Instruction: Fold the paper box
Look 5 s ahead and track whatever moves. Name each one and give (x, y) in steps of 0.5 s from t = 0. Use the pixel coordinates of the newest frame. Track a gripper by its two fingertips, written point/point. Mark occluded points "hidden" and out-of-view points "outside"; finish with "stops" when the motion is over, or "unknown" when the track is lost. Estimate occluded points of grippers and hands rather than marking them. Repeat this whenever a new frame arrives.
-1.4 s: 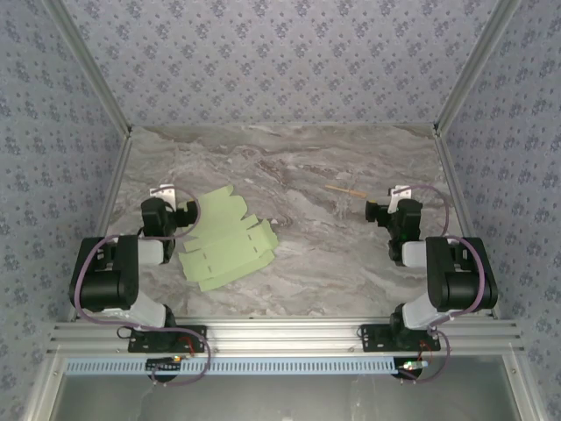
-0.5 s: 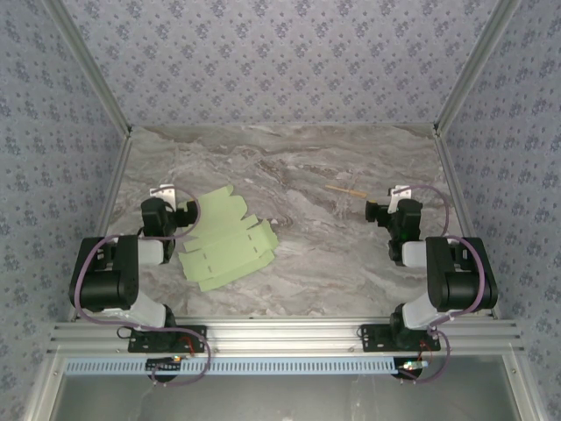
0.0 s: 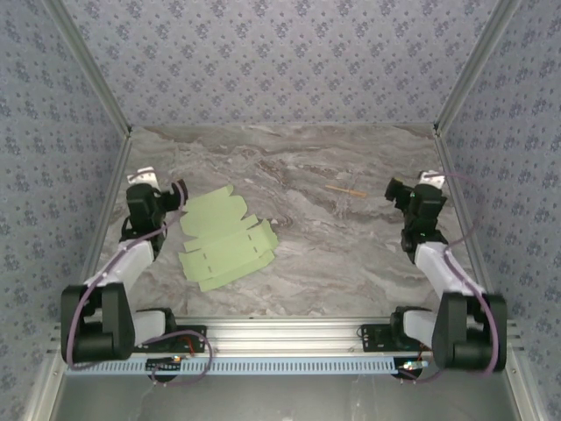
light green paper box: (226, 239) (235, 231) (244, 223) (252, 215) (263, 208) (256, 210) (257, 208) (250, 201) (245, 187) (254, 185) (255, 187)
robot's left gripper: (146, 190)/(177, 182) (195, 215)/(221, 207) (199, 215)/(225, 207) (202, 186)/(228, 184) (271, 155)/(284, 186) (279, 169)/(282, 192) (287, 185)/(288, 189) (280, 176)/(280, 176) (255, 146)/(255, 146) stops
robot's right gripper: (398, 181)/(428, 192) (276, 235)/(300, 225) (267, 239)/(274, 237) (295, 202)/(295, 202) (309, 182)/(309, 181) (305, 192)/(305, 192) (307, 190)/(308, 190) (318, 178)/(332, 161) (310, 189)/(323, 175) (303, 180)/(309, 169) (302, 175)/(303, 173)

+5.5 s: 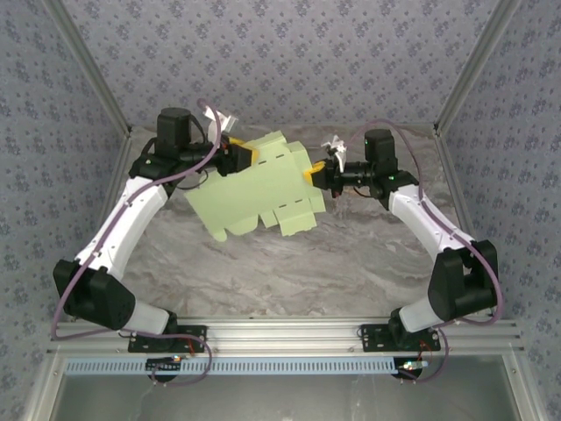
light green paper box: (256, 186) (262, 203) (267, 225) (270, 225) (272, 225) (274, 223) (273, 221) (280, 212) (282, 206) (279, 204) (274, 202)
robot's left gripper: (251, 149)/(257, 153) (252, 159)/(263, 185) (262, 174)/(266, 195) (269, 188)/(269, 189) (267, 186)/(267, 186) (266, 183)/(266, 183) (266, 179)/(266, 183) (232, 163)/(245, 186) (243, 183)/(251, 204) (255, 196)/(255, 200) (255, 196)/(255, 196)
robot's right gripper: (304, 175)/(304, 174) (295, 185)/(295, 185) (291, 200)/(291, 199) (292, 200)/(292, 200) (301, 199)/(303, 188) (301, 199)/(302, 194) (300, 197)/(300, 196) (313, 191)/(314, 190) (319, 188)/(319, 187) (318, 183)/(318, 183) (314, 180)/(314, 179)

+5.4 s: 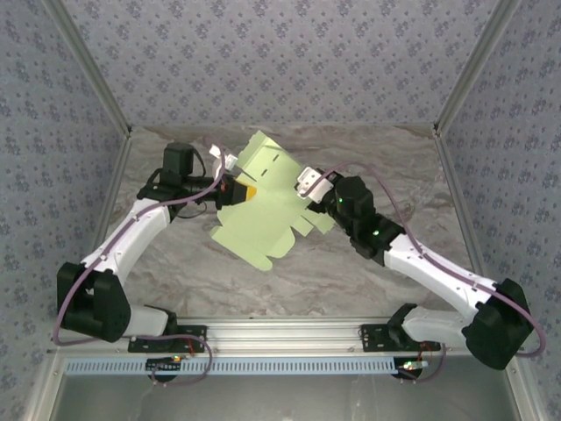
light green paper box: (271, 201) (271, 200) (275, 198) (283, 213) (289, 230) stops
robot's left gripper: (255, 191)/(255, 191) (256, 188)/(256, 188) (257, 188)/(257, 188) (255, 186)/(258, 187) (237, 196)/(247, 197) (285, 230)/(288, 231) (291, 232)/(293, 232) (291, 233)/(293, 233) (293, 231)/(295, 231) stops
robot's right gripper: (309, 174)/(309, 173) (308, 172)/(309, 171) (313, 171)/(314, 170) (316, 190)/(317, 190) (320, 205)/(320, 205) (319, 208)/(320, 208) (320, 206)/(321, 206) (319, 205)/(320, 205) (321, 205)/(321, 204) (321, 204)/(322, 203) (309, 203)/(310, 203)

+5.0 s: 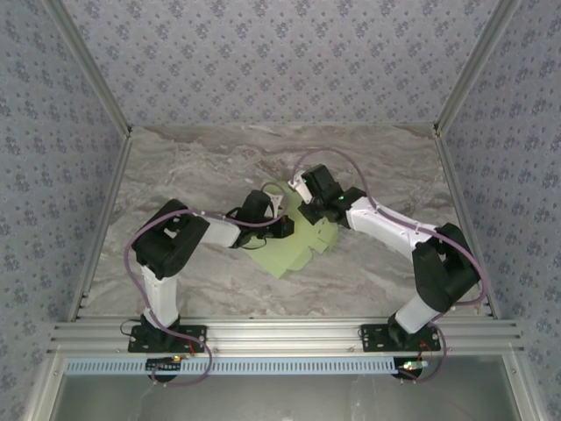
light green paper box: (288, 228) (285, 234) (284, 234) (285, 230) (286, 222) (288, 220) (290, 222) (292, 223) (291, 221) (290, 217) (290, 216)
robot's left gripper: (295, 228)/(295, 228) (294, 224)/(294, 224) (292, 224)/(292, 224) (291, 223)/(291, 223) (285, 223)/(290, 222) (256, 221)/(264, 220) (248, 185)/(258, 184) (262, 176)/(273, 175) (270, 183)/(281, 183) (275, 178)/(284, 174) (279, 178)/(284, 176)
robot's right gripper: (309, 203)/(309, 203) (299, 210)/(300, 209) (296, 211)/(296, 210) (296, 206)/(297, 206) (308, 196)/(308, 196) (304, 195)/(304, 194) (304, 191)/(304, 190) (305, 191)/(305, 191) (306, 192)/(307, 191) (308, 187)/(308, 187) (308, 186)/(308, 186)

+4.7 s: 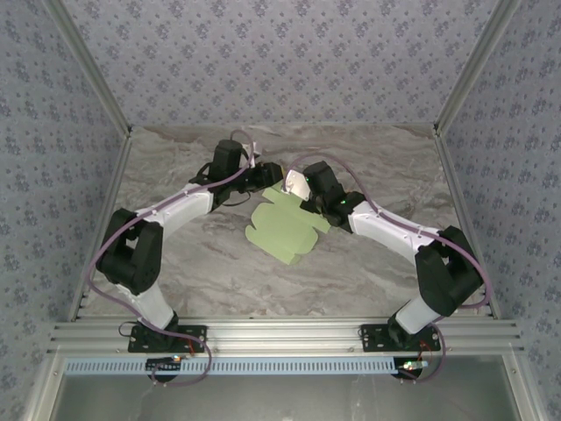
robot's left gripper: (277, 177)/(284, 174) (277, 178)/(282, 176) (272, 176)/(279, 173) (270, 174)/(279, 172) (269, 171)/(278, 171) (273, 180)/(281, 180) (270, 183)/(279, 181) (275, 181)/(283, 178) (273, 182)/(280, 178) (256, 201)/(266, 202) (264, 200)/(275, 204)

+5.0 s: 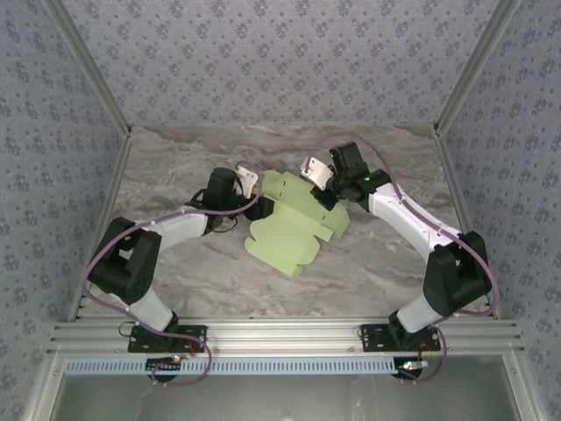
robot's left gripper: (264, 200)/(274, 204) (260, 203)/(272, 207) (269, 203)/(278, 206) (279, 206)/(287, 210) (282, 205)/(291, 209) (269, 203)/(279, 208) (244, 225)/(255, 225) (228, 219)/(239, 217) (213, 195)/(224, 192) (235, 183)/(245, 183) (253, 194)/(261, 197)
robot's right gripper: (314, 189)/(314, 189) (313, 190)/(314, 190) (313, 190)/(314, 190) (315, 190)/(315, 189) (315, 190)/(315, 190) (318, 188)/(318, 188) (304, 187)/(304, 186) (299, 187)/(299, 186) (301, 186)/(301, 185) stops

